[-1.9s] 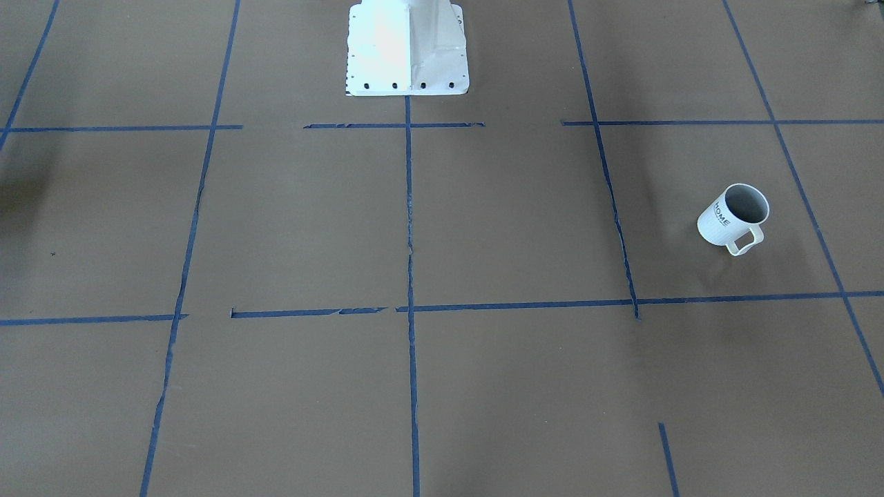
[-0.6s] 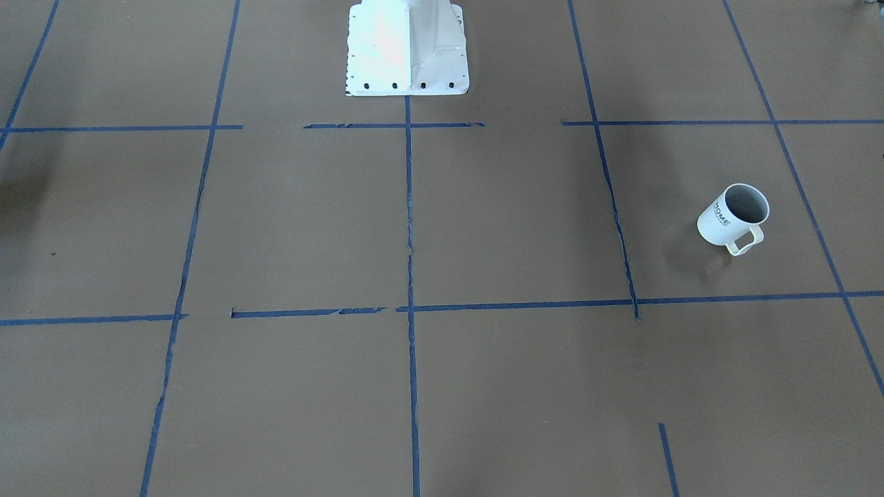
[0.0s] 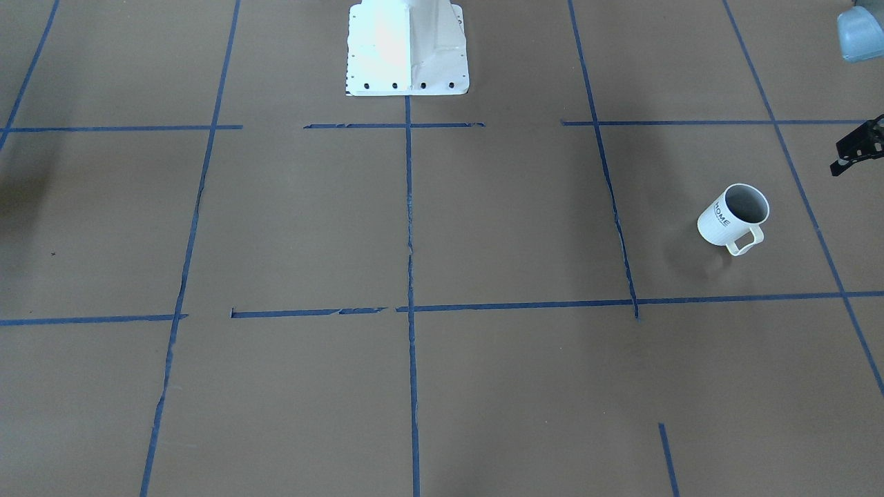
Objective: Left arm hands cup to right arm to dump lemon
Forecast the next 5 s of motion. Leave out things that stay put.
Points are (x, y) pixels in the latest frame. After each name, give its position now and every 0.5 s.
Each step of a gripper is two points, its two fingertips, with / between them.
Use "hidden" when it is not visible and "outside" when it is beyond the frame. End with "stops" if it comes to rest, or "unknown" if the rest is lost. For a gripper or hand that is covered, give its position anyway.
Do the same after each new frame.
white mug: (732, 217) (732, 217) (732, 217) (732, 217) (732, 217) (732, 217) (732, 216) (733, 213) (724, 211) (688, 209) (653, 207)
robot's left gripper: outside/(833, 172) (815, 189)/(768, 189) (798, 195)/(753, 197) (795, 199)/(753, 203) (789, 203)/(753, 205) (777, 207)/(756, 208) (770, 207)/(753, 208) (762, 206)/(753, 207) (762, 199)/(761, 199) (750, 192)/(749, 192) (695, 192)/(694, 193)

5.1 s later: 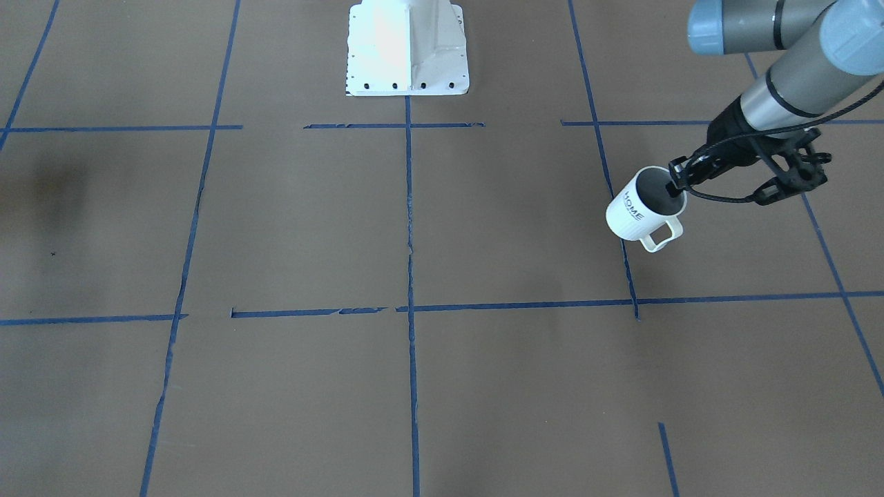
white mug: (645, 207) (591, 208) (536, 209) (486, 205) (452, 185) (435, 173) (418, 161) (411, 157) stops
yellow-green lemon: hidden hidden hidden (479, 206) (445, 185) (428, 174) (411, 164) (404, 160) stops
robot's left gripper: (676, 192)/(675, 192) (589, 187)/(587, 188) (538, 193)/(537, 194) (509, 185)/(508, 187) (473, 165)/(471, 166) (445, 148)/(443, 149) (433, 137)/(431, 139) stops
robot's right gripper: outside (181, 233)/(133, 281) (344, 194)/(306, 240) (411, 155)/(375, 195) (422, 147)/(387, 184) stops

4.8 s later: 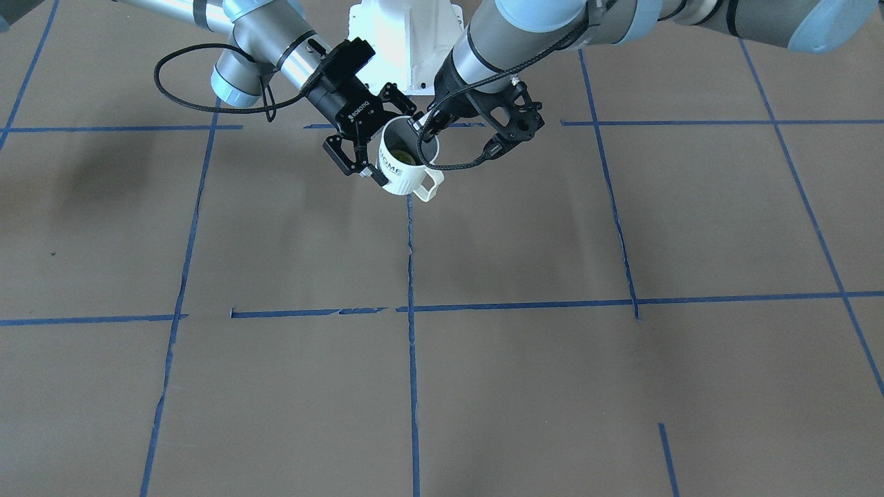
white mug: (409, 157) (402, 167) (396, 176) (390, 186) (275, 235) (132, 239) (4, 215) hidden hidden hidden hidden
yellow-green lemon: (403, 160) (397, 169) (391, 178) (384, 187) (279, 237) hidden hidden hidden hidden hidden hidden
robot's left gripper: (428, 137)/(426, 138) (435, 130)/(419, 138) (478, 117)/(434, 140) (548, 168)/(504, 182) (630, 203)/(582, 202) (705, 203)/(654, 202) stops
robot's right gripper: (423, 146)/(387, 183) (425, 147)/(394, 180) (422, 152)/(390, 184) (404, 179)/(368, 209) (317, 237)/(267, 263) (162, 247)/(98, 267) outside outside outside outside outside

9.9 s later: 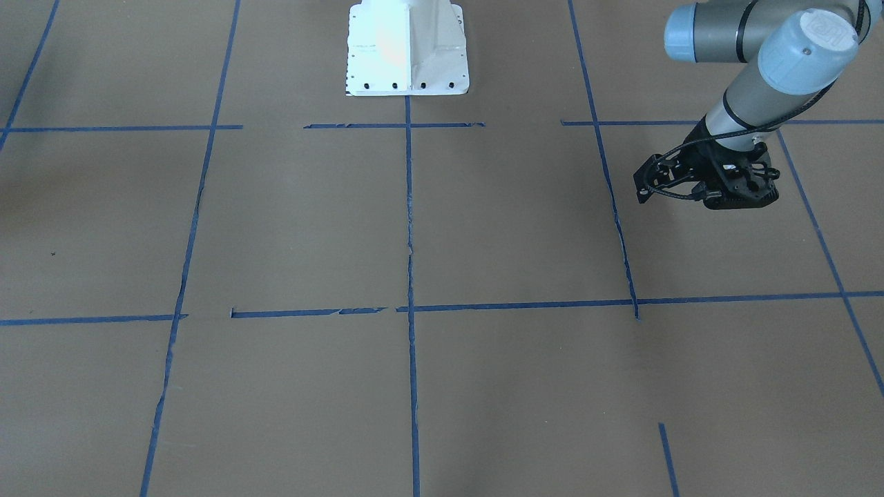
white mug: hidden hidden hidden hidden (74, 311) (237, 296) (374, 279) (406, 254) (432, 233) (443, 227) (448, 225)
robot's left gripper: (692, 197)/(641, 199) (685, 195)/(635, 196) (656, 192)/(606, 190) (633, 192)/(582, 187) (598, 189)/(547, 187) (571, 167)/(519, 171) (537, 184)/(486, 196) (518, 193)/(471, 208) (513, 193)/(466, 209) (510, 200)/(465, 216) (505, 205)/(466, 218)
robot's right gripper: outside outside outside outside (122, 302)/(65, 341) (297, 305)/(247, 335) (401, 273)/(355, 296) (433, 246)/(391, 267) (451, 228)/(410, 249) (463, 222)/(422, 243) (467, 219)/(426, 240)

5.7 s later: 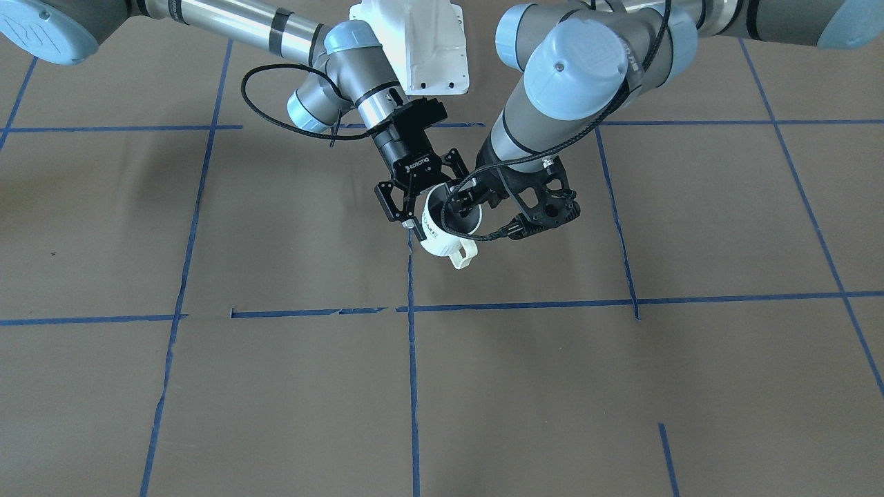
white mug: (450, 224) (449, 225) (448, 226) (469, 242) (510, 272) (563, 277) (642, 224) (699, 191) (743, 169) (742, 191) (742, 213)
robot's left gripper: (491, 203)/(462, 211) (481, 203)/(463, 209) (474, 208)/(472, 208) (474, 220)/(472, 221) (506, 259)/(504, 260) (597, 269)/(595, 269) (678, 213)/(676, 213) (744, 164)/(742, 164) (774, 157)/(772, 157) (774, 187)/(772, 187) (772, 203)/(770, 203)
robot's right gripper: (467, 218)/(427, 240) (467, 219)/(426, 240) (466, 213)/(421, 237) (466, 211)/(422, 235) (466, 210)/(422, 235) (464, 211)/(418, 236) (428, 252)/(378, 274) (321, 303)/(265, 329) (174, 321)/(105, 340) (10, 299)/outside outside

